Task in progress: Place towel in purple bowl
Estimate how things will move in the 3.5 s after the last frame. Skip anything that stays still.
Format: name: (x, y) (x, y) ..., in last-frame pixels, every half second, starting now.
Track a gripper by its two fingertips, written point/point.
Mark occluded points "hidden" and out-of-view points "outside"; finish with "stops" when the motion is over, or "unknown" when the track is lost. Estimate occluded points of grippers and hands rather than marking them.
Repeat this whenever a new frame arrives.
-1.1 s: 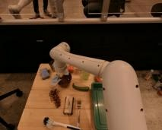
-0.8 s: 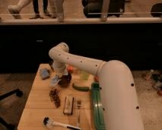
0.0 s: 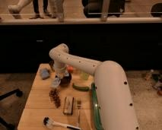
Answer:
robot gripper: (60, 79)/(62, 78) (62, 79)/(64, 79) (62, 79)/(64, 79) (61, 79)/(65, 79) (58, 79)/(67, 81) (57, 78)/(69, 81) stops

